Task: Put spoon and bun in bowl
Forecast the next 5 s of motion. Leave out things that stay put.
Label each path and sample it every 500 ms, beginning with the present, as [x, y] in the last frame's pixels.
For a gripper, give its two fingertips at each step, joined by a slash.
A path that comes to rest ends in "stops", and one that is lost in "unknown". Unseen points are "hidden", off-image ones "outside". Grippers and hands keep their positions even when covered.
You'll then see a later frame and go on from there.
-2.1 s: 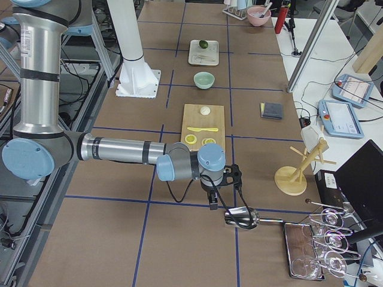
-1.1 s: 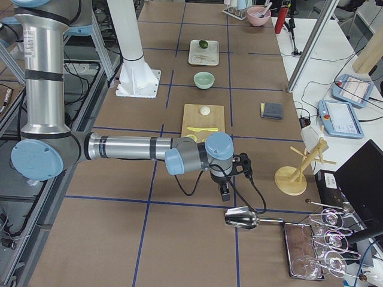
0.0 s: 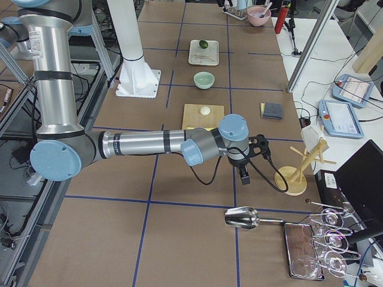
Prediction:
white spoon: [204, 56] [204, 56] [204, 56] [204, 56] [204, 56] [204, 56] [208, 60] [210, 67] [207, 74] [208, 76] [209, 77]
robot's left gripper: [232, 8]/[226, 13] [223, 33]/[219, 39] [212, 49]/[208, 55] [209, 55]/[206, 61] [209, 59]/[207, 62] [211, 58]/[211, 58] [215, 58]/[215, 59] [215, 71]/[215, 71] [211, 75]/[212, 76] [216, 58]/[215, 65] [237, 21]/[231, 27]
robot's right gripper: [238, 161]/[245, 181] [239, 161]/[245, 181] [239, 161]/[245, 181] [239, 161]/[245, 181] [239, 161]/[245, 181] [239, 161]/[245, 181] [239, 161]/[245, 181] [239, 161]/[245, 181] [239, 161]/[245, 180] [239, 155]/[246, 174] [236, 136]/[245, 153]

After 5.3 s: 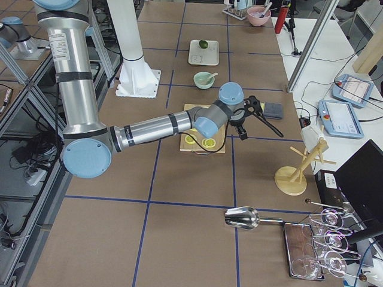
round white bun: hidden [205, 111] [205, 111] [205, 111] [205, 111] [205, 111] [205, 110] [204, 105] [203, 95] [202, 86] [202, 81]
robot's left gripper: [238, 2]/[233, 8] outside outside stops
robot's right gripper: [234, 120]/[242, 136] [226, 95]/[231, 109] [211, 91]/[216, 103] [206, 99]/[210, 108] [207, 104]/[210, 112] [205, 107]/[207, 111] [205, 108]/[206, 110] [205, 104]/[206, 105] [207, 81]/[207, 82] [204, 77]/[204, 77] [202, 74]/[203, 80]

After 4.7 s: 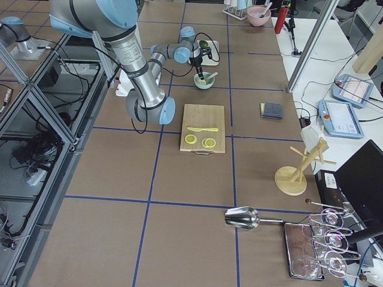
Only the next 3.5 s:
robot's right gripper: [202, 78]/[202, 79] [205, 70]/[207, 78] [229, 79]/[235, 90] [250, 119]/[262, 133] [238, 175]/[246, 194] [224, 194]/[230, 216] [220, 194]/[227, 216] [222, 187]/[226, 208]

